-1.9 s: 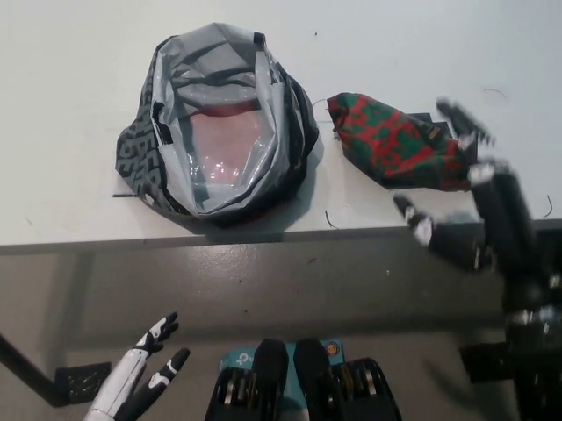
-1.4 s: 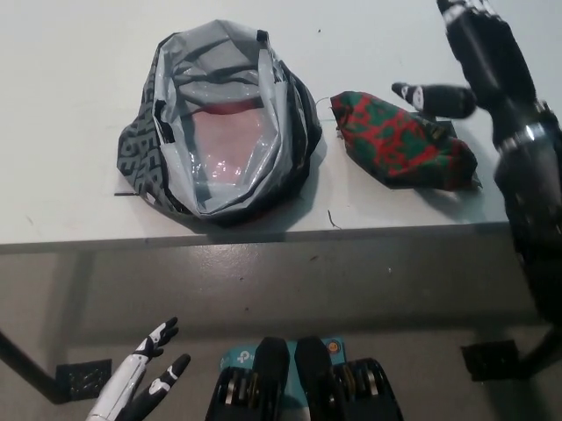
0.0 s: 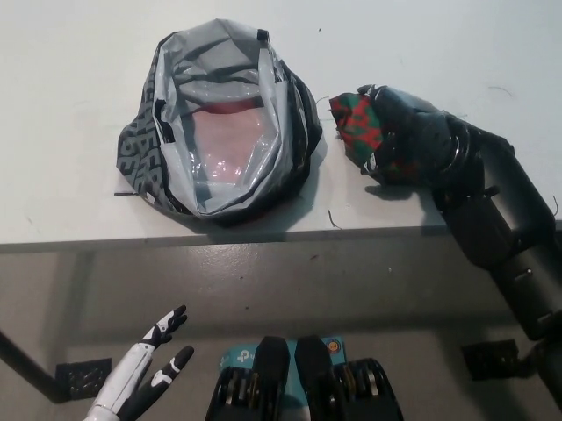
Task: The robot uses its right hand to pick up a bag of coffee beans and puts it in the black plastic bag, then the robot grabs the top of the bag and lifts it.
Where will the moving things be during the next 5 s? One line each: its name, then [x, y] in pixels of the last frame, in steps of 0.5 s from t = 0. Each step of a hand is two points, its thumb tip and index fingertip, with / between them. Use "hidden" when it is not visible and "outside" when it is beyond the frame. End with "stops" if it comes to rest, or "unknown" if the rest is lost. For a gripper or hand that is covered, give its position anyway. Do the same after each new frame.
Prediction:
red and green coffee bag: [402, 142] [401, 144] [396, 148] [400, 146] [406, 141] [417, 142] [412, 124] [396, 49] [303, 0] [222, 16] [214, 37]
left robot hand: [191, 348]/[184, 307] [192, 347]/[185, 306] [193, 344]/[186, 302] [192, 344]/[186, 301] [191, 344]/[186, 301] [193, 345]/[187, 302] [194, 346]/[187, 302] [194, 344]/[187, 301] [197, 339]/[190, 295] [202, 331]/[195, 286] [206, 328]/[199, 283]
right robot hand: [364, 172]/[359, 90] [376, 179]/[375, 102] [379, 186]/[381, 113] [378, 172]/[398, 111] [376, 153]/[417, 106] [387, 139]/[441, 122] [392, 106]/[441, 111] [407, 37]/[447, 50] outside outside [182, 12]/[232, 0]

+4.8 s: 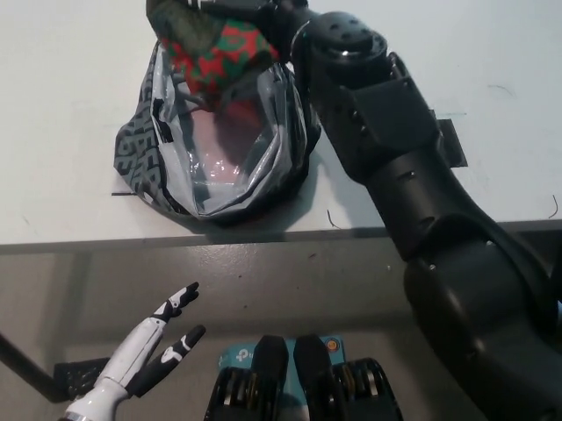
red and green coffee bag: [212, 31] [212, 46] [192, 74] [198, 86] [211, 80] [218, 76] [217, 111] [217, 120] stops
left robot hand: [204, 328]/[198, 284] [207, 328]/[200, 282] [207, 326]/[202, 282] [210, 325]/[204, 280] [207, 321]/[205, 279] [208, 322]/[205, 279] [209, 321]/[205, 278] [210, 319]/[206, 276] [210, 318]/[206, 275] [210, 318]/[207, 275] [213, 321]/[207, 275]
right robot hand: [183, 2]/[227, 0] [179, 27]/[233, 3] [163, 68]/[215, 23] [168, 85]/[217, 37] [182, 78]/[229, 25] [189, 76]/[230, 18] [206, 110]/[213, 31] [213, 120]/[209, 27] [253, 51]/[272, 7] [291, 34]/[319, 0] [288, 76]/[313, 0]

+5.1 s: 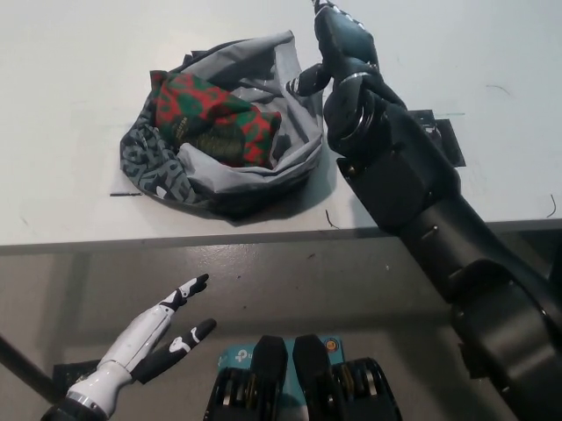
red and green coffee bag: [215, 121] [216, 120] [216, 120] [216, 120] [216, 120] [217, 117] [217, 116] [220, 116] [227, 113] [234, 106] [231, 92]
black plastic bag: [227, 130] [227, 130] [227, 130] [227, 130] [228, 129] [229, 128] [229, 125] [234, 119] [244, 114] [253, 97] [251, 70]
right robot hand: [287, 88]/[312, 0] [276, 43]/[312, 0] [277, 10]/[322, 0] [265, 87]/[306, 0] [274, 108]/[302, 21] [278, 119]/[308, 54] [277, 91]/[301, 53] [283, 55]/[298, 32] [299, 38]/[305, 16] [306, 26]/[303, 3] outside

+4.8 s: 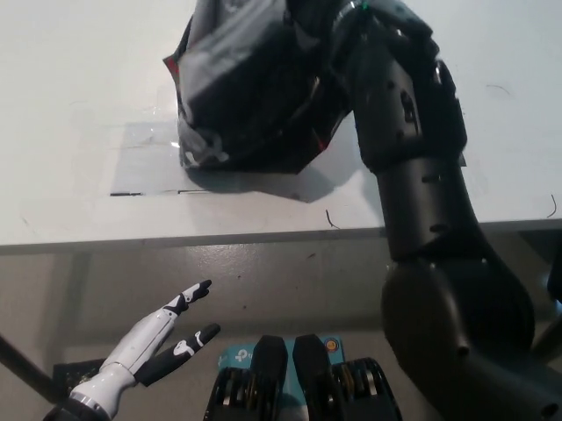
red and green coffee bag: [241, 98] [216, 88] [189, 92] [179, 65] [167, 62] [179, 54] [194, 89] [204, 110] stops
black plastic bag: [259, 77] [238, 64] [216, 67] [207, 45] [197, 38] [207, 32] [220, 78] [228, 105] stops
left robot hand: [219, 327]/[210, 282] [219, 328]/[210, 282] [222, 330]/[213, 284] [228, 333]/[217, 286] [235, 337]/[223, 288] [241, 332]/[227, 279] [245, 327]/[231, 273] [247, 324]/[234, 270] [250, 327]/[237, 272] [250, 343]/[239, 288] [247, 361]/[236, 306]
right robot hand: outside outside outside outside outside outside outside [238, 47]/[241, 26] outside outside [370, 59]/[421, 0]

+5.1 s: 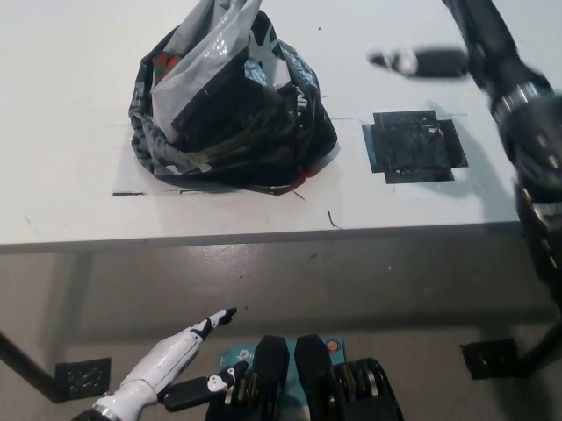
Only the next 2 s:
left robot hand: [247, 364]/[235, 310] [242, 361]/[232, 310] [240, 352]/[228, 305] [230, 355]/[220, 316] [220, 367]/[212, 329]
right robot hand: [370, 59]/[421, 0] [420, 194]/[477, 94] [428, 312]/[490, 199] [403, 359]/[456, 269] [391, 390]/[437, 305]

